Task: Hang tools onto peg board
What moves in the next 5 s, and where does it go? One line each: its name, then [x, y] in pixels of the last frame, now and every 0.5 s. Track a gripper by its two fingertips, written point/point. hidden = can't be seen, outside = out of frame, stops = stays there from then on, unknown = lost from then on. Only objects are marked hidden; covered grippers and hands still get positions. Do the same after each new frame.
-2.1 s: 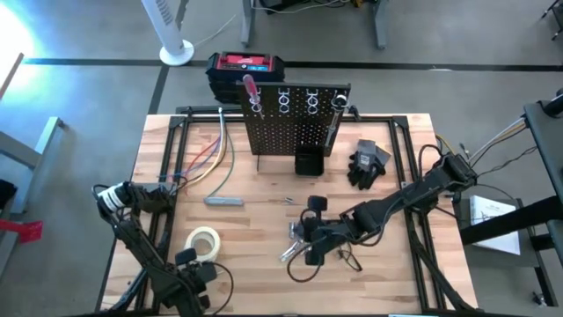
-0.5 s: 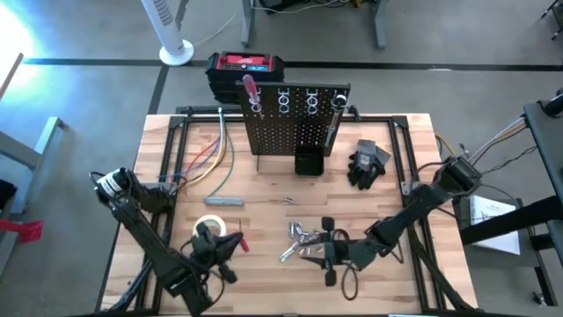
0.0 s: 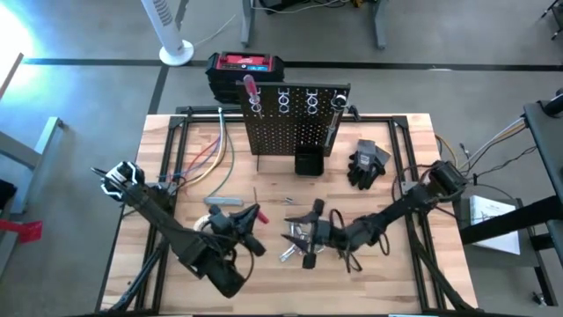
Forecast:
red T-handle hex key: [259, 210] [272, 217] [274, 217] [284, 218] [284, 233] [284, 239] [284, 245] [288, 246] [294, 234] [303, 225] [309, 222]
robot's left gripper: [258, 205]/[258, 205] [275, 211]/[275, 211] [276, 212]/[276, 212] [263, 235]/[265, 238] [272, 238]/[272, 240] [280, 238]/[278, 242] [278, 234]/[275, 240] [274, 241]/[274, 241] [275, 236]/[275, 236] [279, 229]/[279, 229] [295, 231]/[295, 231]
robot's right gripper: [281, 234]/[284, 220] [269, 230]/[272, 212] [270, 219]/[271, 216] [284, 219]/[284, 217] [289, 237]/[289, 234] [289, 242]/[289, 240] [291, 247]/[291, 244] [294, 248]/[293, 246] [303, 246]/[301, 229] [319, 234]/[317, 218] [314, 234]/[309, 220]

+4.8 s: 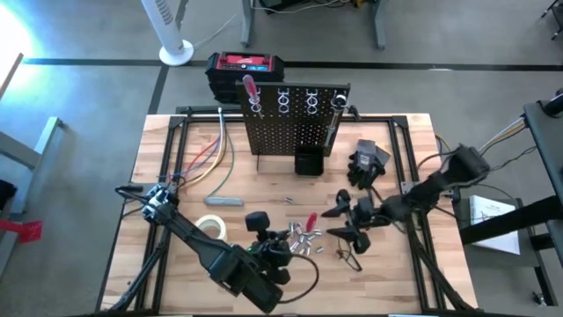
red T-handle hex key: [308, 224] [310, 221] hidden hidden hidden hidden [274, 232] [274, 232] [274, 231] [290, 246] [296, 250]
robot's left gripper: [288, 230]/[288, 230] [294, 228]/[294, 228] [285, 219]/[285, 219] [281, 212]/[281, 212] [262, 225]/[262, 225] [286, 221]/[286, 221] [267, 230]/[267, 230] [266, 229]/[265, 240] [268, 233]/[268, 237] [287, 250]/[286, 255] [297, 251]/[296, 256]
robot's right gripper: [325, 230]/[320, 216] [315, 231]/[312, 225] [313, 221]/[313, 221] [319, 226]/[319, 226] [314, 221]/[314, 221] [334, 209]/[334, 209] [316, 229]/[316, 229] [312, 233]/[312, 232] [309, 234]/[309, 231] [309, 255]/[306, 246] [306, 260]/[302, 246]

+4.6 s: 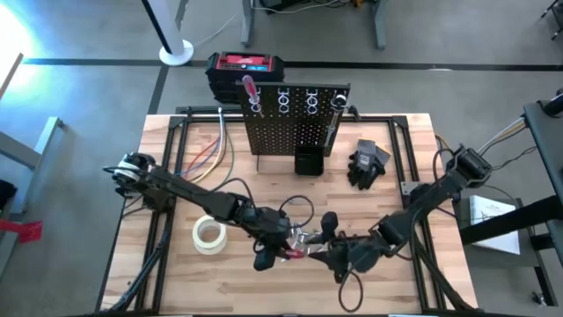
red T-handle hex key: [294, 250] [297, 250] [300, 250] [311, 209] [325, 158] [339, 107] [318, 81] [314, 81] [316, 85] [314, 92] [311, 100]
robot's left gripper: [290, 252]/[289, 256] [297, 251]/[296, 256] [297, 251]/[296, 256] [298, 239]/[294, 258] [272, 211]/[273, 231] [267, 213]/[269, 229] [265, 212]/[267, 227] [262, 212]/[265, 227] stops
robot's right gripper: [308, 253]/[305, 242] [305, 259]/[301, 247] [303, 253]/[303, 251] [312, 231]/[312, 229] [339, 168]/[339, 166] [348, 109]/[349, 107] [326, 82]/[326, 80] [325, 80]/[326, 78] [325, 83]/[325, 81] [320, 90]/[321, 88] [319, 102]/[322, 94]

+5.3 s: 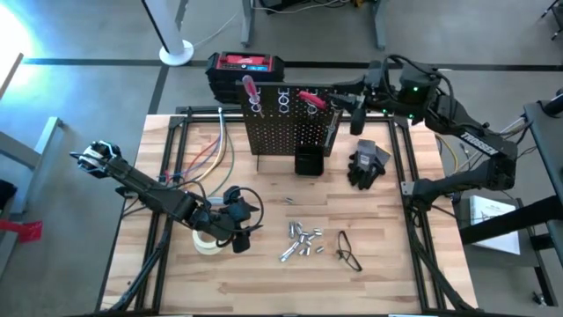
clear safety glasses: [348, 251] [348, 251] [348, 251] [348, 251] [348, 251] [348, 251] [348, 251] [348, 251] [346, 250] [340, 249] [333, 240]
robot's left gripper: [259, 211]/[262, 225] [259, 211]/[262, 225] [257, 211]/[261, 225] [239, 203]/[244, 217] [233, 202]/[238, 214] [240, 197]/[247, 208] [256, 205]/[262, 217] [274, 223]/[277, 237] stops
robot's right gripper: [329, 97]/[332, 88] [319, 112]/[319, 112] [326, 109]/[326, 109] [342, 148]/[342, 146] [339, 186]/[339, 185] [328, 209]/[328, 208] [323, 230]/[323, 229] [326, 235]/[326, 233] [335, 245]/[341, 238] [335, 255]/[341, 249] [326, 251]/[327, 250]

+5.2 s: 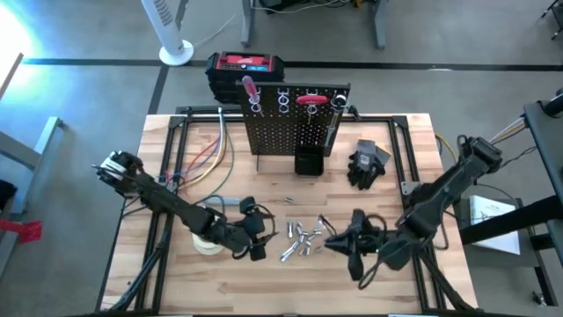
clear safety glasses: [328, 232] [317, 255] [317, 262] [317, 260] [316, 252] [316, 240] [307, 182] [292, 127] [273, 107] [277, 103] [281, 99]
robot's left gripper: [275, 218]/[278, 232] [288, 226]/[286, 245] [309, 243]/[306, 256] [312, 250]/[312, 252] [304, 249]/[304, 249] [299, 236]/[299, 236] [270, 221]/[270, 221] [253, 203]/[253, 203] stops
robot's right gripper: [326, 244]/[327, 243] [327, 279]/[326, 278] [322, 278]/[321, 276] [321, 277]/[320, 276] [321, 278]/[320, 276] [320, 263]/[319, 261] [320, 185]/[320, 184] [287, 132]/[287, 131] [272, 118]/[273, 117] [276, 111]/[276, 110] [278, 107]/[279, 106]

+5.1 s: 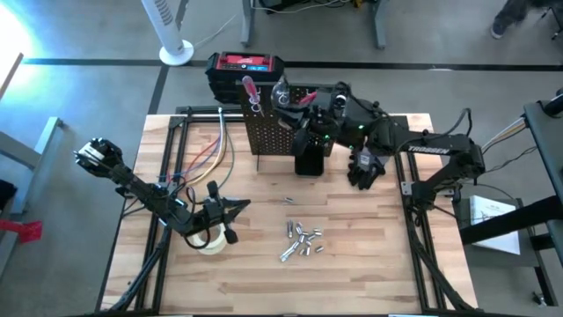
clear safety glasses: [281, 99] [274, 103] [269, 111] [269, 111] [269, 113] [270, 117] [274, 117] [276, 119] [278, 116] stops
robot's right gripper: [278, 108]/[278, 107] [269, 113]/[270, 112] [268, 121]/[269, 120] [268, 121]/[269, 119] [263, 125]/[264, 124] [269, 121]/[271, 119] [270, 126]/[272, 124] [272, 126]/[278, 122] [277, 145]/[283, 139] [316, 186]/[320, 180] [335, 205]/[335, 204]

